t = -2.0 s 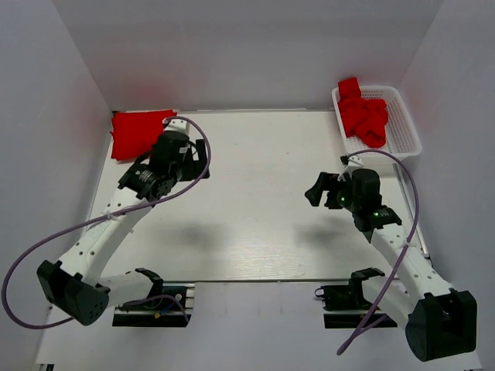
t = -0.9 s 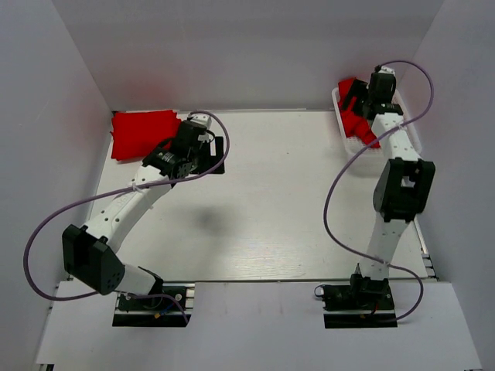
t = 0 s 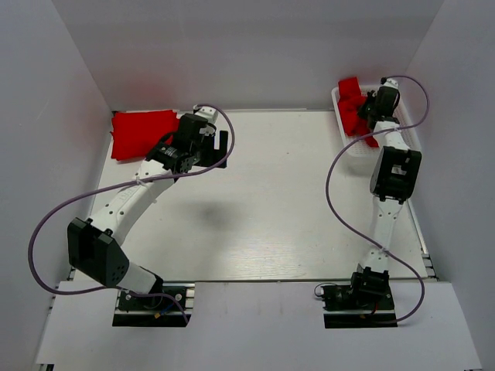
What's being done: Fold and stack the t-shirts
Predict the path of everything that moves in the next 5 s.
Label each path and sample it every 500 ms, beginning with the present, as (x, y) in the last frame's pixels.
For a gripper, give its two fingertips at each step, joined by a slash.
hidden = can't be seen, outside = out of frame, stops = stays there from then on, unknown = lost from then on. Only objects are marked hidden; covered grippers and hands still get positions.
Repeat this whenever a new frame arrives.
red t-shirt: (362, 114) (369, 88) (329, 89) (272, 143) (260, 193) (264, 196) (265, 195) (265, 195) (265, 194) (267, 190) (266, 188)
robot's left gripper: (198, 155)/(225, 159) (189, 164)/(216, 167) (184, 179)/(211, 179) (170, 186)/(199, 184) (169, 188)/(198, 185) (175, 187)/(203, 184) (189, 182)/(216, 182) (219, 216)/(242, 225) (229, 226)/(245, 235) (235, 211)/(235, 211) (232, 199)/(232, 199)
robot's right gripper: (360, 107)/(360, 107) (390, 41)/(391, 41) (335, 30)/(335, 30) (285, 74)/(286, 74) (253, 196)/(253, 195) (249, 195)/(263, 184) (272, 174)/(293, 165) (292, 185)/(315, 186) (297, 188)/(319, 193) (299, 191)/(321, 195) (296, 211)/(317, 212)

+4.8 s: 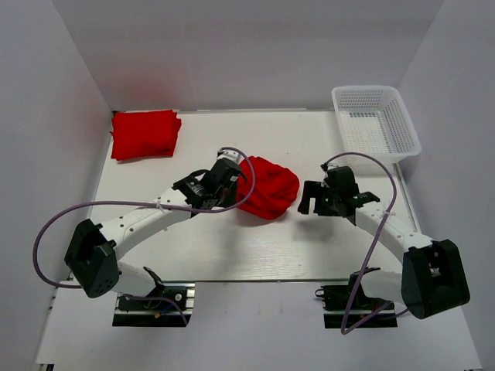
red t-shirt: (266, 188) (265, 188) (265, 187) (270, 177) (287, 150) (281, 130) (273, 157) (266, 184) stops
robot's left gripper: (232, 198)/(232, 198) (232, 201)/(232, 201) (230, 203)/(230, 203) (213, 174)/(213, 174) (187, 141)/(187, 141) (161, 101)/(161, 101) (159, 106)/(159, 106) (199, 156)/(199, 156) (202, 154)/(202, 154) (198, 165)/(198, 165) (200, 168)/(200, 168)
robot's right gripper: (299, 209)/(321, 210) (292, 203)/(311, 204) (290, 191)/(300, 192) (304, 168)/(304, 168) (349, 127)/(349, 127) (373, 87)/(373, 87) (343, 100)/(343, 100) (301, 147)/(302, 147) (293, 138)/(314, 135) (305, 200)/(327, 203) (300, 218)/(318, 223)

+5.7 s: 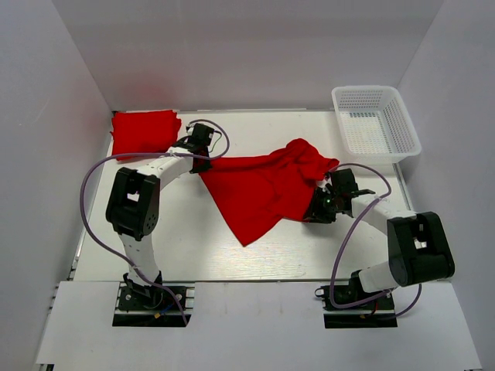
red t-shirt: (265, 186) (264, 186) (259, 183) (280, 163) (302, 180) (284, 193) (263, 207) (255, 191) (252, 187) stops
robot's left gripper: (200, 169)/(200, 169) (199, 165)/(199, 165) (189, 141)/(189, 141) (159, 126)/(159, 126) (127, 122)/(127, 122) (155, 104)/(155, 104) (191, 148)/(191, 148) (188, 141)/(195, 138) (185, 128)/(205, 121) (187, 131)/(209, 127) (177, 185)/(200, 179)
robot's right gripper: (304, 218)/(311, 220) (312, 207)/(312, 207) (342, 144)/(342, 144) (421, 111)/(421, 111) outside (461, 33)/(461, 33) (331, 107)/(331, 107) (311, 105)/(311, 105) (296, 91)/(317, 90) (298, 102)/(322, 100) (299, 180)/(321, 181)

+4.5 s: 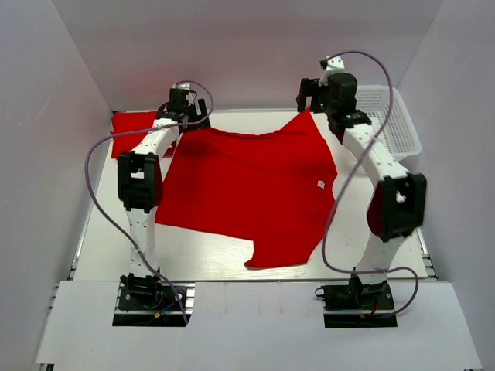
red t-shirt: (251, 187) (251, 187) (251, 184) (258, 176) stops
robot's left gripper: (187, 128)/(209, 124) (177, 183)/(200, 177) (181, 187)/(202, 179) (187, 191)/(208, 180) (177, 177)/(200, 165) (157, 223)/(179, 208) (160, 237)/(175, 225) (171, 227)/(174, 224) (175, 223)/(176, 222) (171, 223)/(171, 222) (171, 221)/(172, 221)
robot's right gripper: (298, 99)/(321, 96) (300, 180)/(322, 181) (299, 168)/(320, 170) (306, 147)/(327, 150) (302, 141)/(324, 139) (295, 196)/(318, 191) (303, 237)/(326, 239) (306, 237)/(327, 243) (316, 239)/(317, 239) (321, 240)/(321, 240) (320, 227)/(320, 227)

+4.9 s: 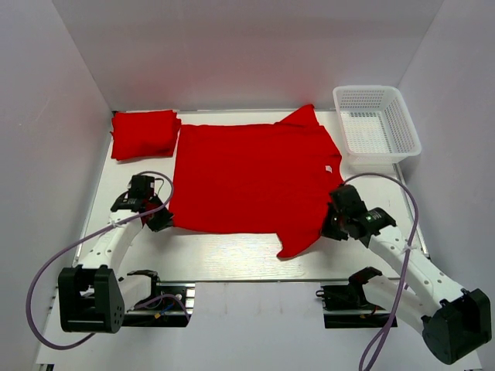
red t-shirt: (259, 179) (258, 166) (259, 161) (260, 158) stops
robot's left gripper: (171, 223)/(172, 223) (172, 192)/(173, 191) (171, 173)/(172, 172) (175, 164)/(175, 163) (172, 163)/(173, 163) (163, 175)/(163, 175) (168, 167)/(168, 166) (174, 159)/(174, 158) (166, 152)/(185, 138) (179, 173)/(200, 164) (176, 182)/(198, 173)
robot's right gripper: (321, 232)/(321, 232) (320, 190)/(320, 190) (322, 166)/(322, 166) (318, 156)/(318, 156) (322, 167)/(322, 167) (329, 191)/(329, 191) (325, 177)/(325, 177) (320, 165)/(320, 165) (302, 158)/(323, 162) (295, 189)/(313, 190) (295, 194)/(307, 196)

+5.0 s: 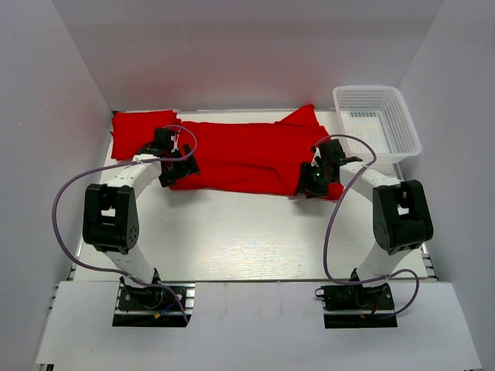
robot's right gripper: (295, 194)/(307, 196) (298, 190)/(298, 190) (296, 166)/(296, 166) (290, 137)/(290, 137) (283, 129)/(302, 126) (294, 152)/(312, 141) (289, 161)/(299, 153) (296, 155)/(296, 155) (305, 145)/(305, 145) (322, 128)/(322, 128) (304, 132)/(325, 125)

